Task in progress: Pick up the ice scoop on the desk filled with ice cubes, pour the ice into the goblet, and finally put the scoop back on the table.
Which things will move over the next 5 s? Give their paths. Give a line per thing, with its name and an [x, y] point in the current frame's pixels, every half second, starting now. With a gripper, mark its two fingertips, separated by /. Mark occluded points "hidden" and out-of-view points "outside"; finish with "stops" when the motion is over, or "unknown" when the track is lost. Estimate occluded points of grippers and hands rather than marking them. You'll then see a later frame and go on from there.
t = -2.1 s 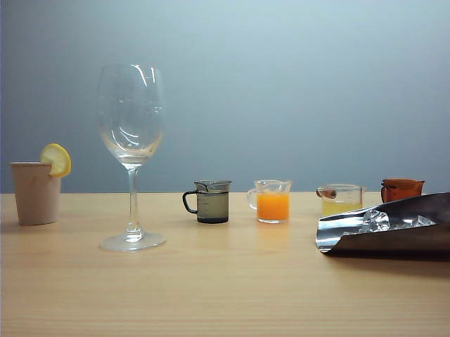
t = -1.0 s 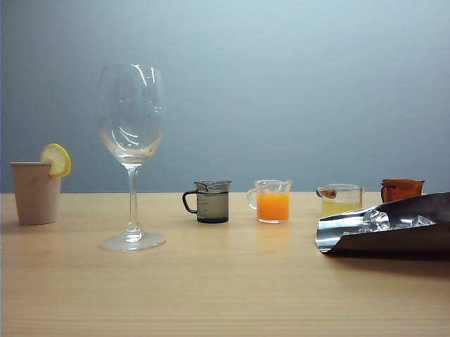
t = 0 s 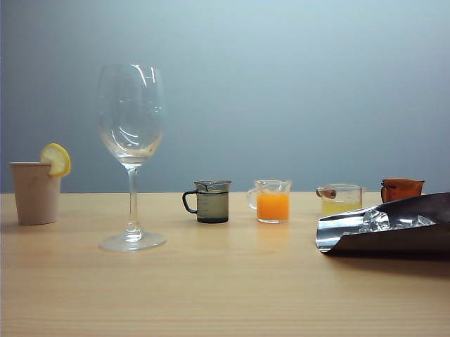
metal ice scoop: [399, 229] [399, 229] [400, 229] [404, 231] [406, 232] [405, 231] [402, 226] [397, 204] [389, 175] [377, 142] [357, 102]
pile of clear ice cubes: [389, 226] [389, 226] [390, 226] [392, 228] [393, 230] [392, 228] [388, 225] [383, 200] [380, 178] hidden hidden
single clear ice cube: [375, 220] [375, 220] [377, 221] [380, 222] [381, 223] [380, 222] [376, 219] [372, 195] [370, 173] hidden hidden
robot's right gripper: outside outside outside outside outside outside outside outside outside outside [420, 106]/[422, 114]

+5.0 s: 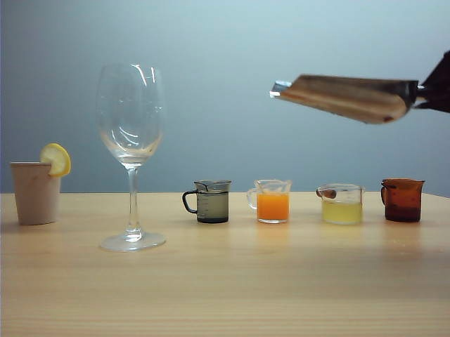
metal ice scoop: [354, 98] [331, 71] [301, 44] [276, 37] [254, 27] [236, 20] [224, 18] [219, 22] [217, 27] [211, 30] [210, 33]
robot's right gripper: [416, 100]/[417, 108] [390, 78]/[390, 85] [360, 54]/[361, 62] [337, 51]/[338, 59] [326, 34]/[327, 42] [305, 34]/[306, 42] [297, 30]/[299, 37] [289, 27]/[291, 34] [290, 34]/[292, 41] [282, 33]/[284, 40] [283, 36]/[286, 44]

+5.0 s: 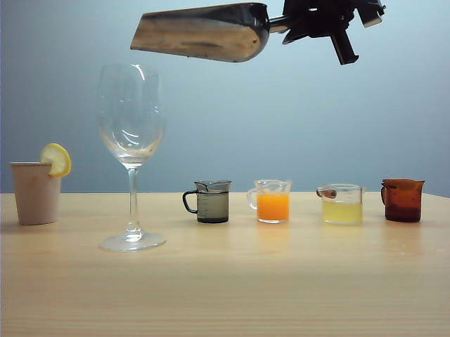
metal ice scoop: [210, 33] [214, 40] [214, 44] [212, 43] [213, 44] [209, 46] [204, 47] [204, 48] [207, 47] [210, 47] [211, 42]
pile of clear ice cubes: hidden hidden hidden hidden hidden hidden [143, 62] [129, 87] [129, 117] [130, 130] [130, 131]
single clear ice cube: hidden hidden hidden hidden hidden hidden [131, 49] [25, 210] [1, 240] stops
robot's right gripper: [283, 36]/[286, 44] [285, 38]/[288, 45] [285, 40]/[287, 47] [281, 39]/[284, 46] [282, 31]/[285, 38] [282, 31]/[286, 38] [270, 37]/[274, 44] [272, 35]/[275, 43] [273, 31]/[276, 38] [276, 32]/[280, 39] [276, 31]/[279, 38]

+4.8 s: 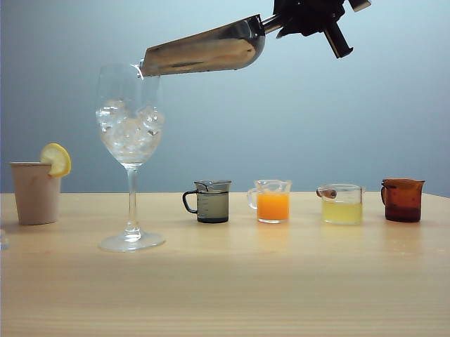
metal ice scoop: [211, 47] [212, 35] [213, 23] [230, 9] [272, 3] [319, 7] [354, 26] [380, 69] [411, 99] [443, 122] [449, 154]
robot's right gripper: [276, 31]/[279, 38] [276, 30]/[280, 37] [278, 14]/[281, 21] outside outside outside [413, 2]/[418, 9] [431, 55]/[437, 61] outside outside outside

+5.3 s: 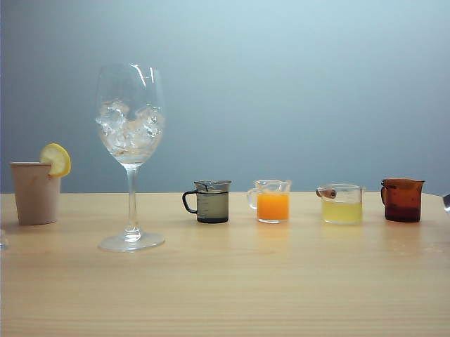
metal ice scoop: [449, 177] hidden [449, 198] hidden hidden hidden [449, 210] [449, 215] stops

